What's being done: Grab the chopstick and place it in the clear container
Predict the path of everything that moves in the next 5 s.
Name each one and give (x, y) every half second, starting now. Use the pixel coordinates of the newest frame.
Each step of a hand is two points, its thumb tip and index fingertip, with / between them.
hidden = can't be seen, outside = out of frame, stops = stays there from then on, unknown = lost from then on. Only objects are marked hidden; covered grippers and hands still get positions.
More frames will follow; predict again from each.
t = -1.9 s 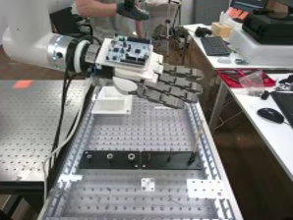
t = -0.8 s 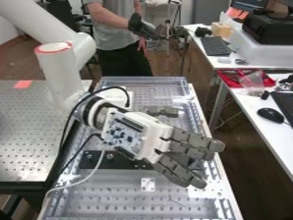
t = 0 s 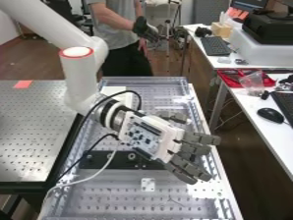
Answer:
five-fingered robot hand: (191, 121)/(220, 140) (194, 123)/(211, 133) (195, 124)/(209, 131) (195, 124)/(207, 130) (194, 123)/(204, 129) (196, 123)/(206, 129) (197, 123)/(209, 130) (199, 124)/(210, 131) (200, 124)/(207, 129) (200, 126)/(204, 129) (200, 127)/(204, 129)
human hand in black glove on the left: (157, 30)/(159, 37) (160, 30)/(162, 37) (161, 31)/(162, 37) (161, 31)/(162, 37) (161, 31)/(163, 37) (162, 31)/(163, 37) (162, 32)/(164, 37) (162, 32)/(165, 37) stops

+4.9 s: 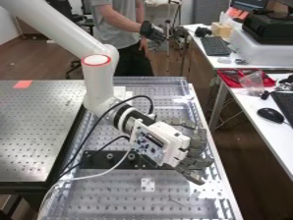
thin wooden chopstick: (196, 139) (202, 134) (205, 130) hidden hidden hidden (176, 51) (175, 58) (171, 74) (169, 83) (169, 84)
five-fingered robot hand: (199, 128)/(202, 130) (205, 122)/(208, 124) (212, 113)/(217, 114) (215, 94)/(223, 94) (204, 72)/(212, 71) (184, 52)/(191, 53) (180, 43)/(186, 43) (180, 49)/(186, 50) (176, 67)/(182, 68) (176, 75)/(181, 77) (177, 77)/(183, 79)
human hand in black glove on the left: (164, 33)/(165, 37) (166, 29)/(167, 33) (168, 23)/(169, 27) (164, 13)/(166, 17) (160, 7)/(162, 11) outside outside outside (157, 13)/(155, 18) stops
bare human hand on the right: (140, 50)/(147, 58) (140, 51)/(147, 57) (140, 50)/(147, 57) (138, 49)/(145, 55) (136, 47)/(142, 53) outside outside outside outside outside outside

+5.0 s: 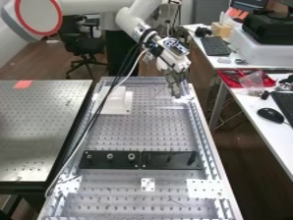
thin wooden chopstick: (169, 84) (167, 85) (168, 85) (170, 87) (174, 99) stops
five-fingered robot hand: (177, 77)/(183, 79) (175, 77)/(182, 80) (176, 77)/(184, 80) (177, 77)/(186, 81) (177, 75)/(190, 80) (177, 67)/(193, 73) (177, 55)/(198, 59) (177, 47)/(203, 47) (179, 41)/(207, 36) (181, 35)/(211, 24) (185, 33)/(221, 18)
human hand in black glove on the left: (158, 14)/(157, 19) (158, 14)/(157, 20) (159, 14)/(157, 20) (160, 13)/(159, 19) (161, 10)/(160, 16) (154, 2)/(155, 7) outside outside outside outside outside

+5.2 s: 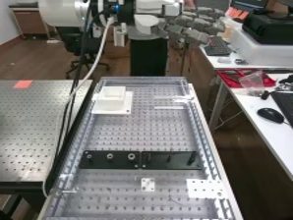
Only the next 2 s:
five-fingered robot hand: (188, 32)/(225, 16) (192, 36)/(230, 22) (201, 33)/(236, 19) stops

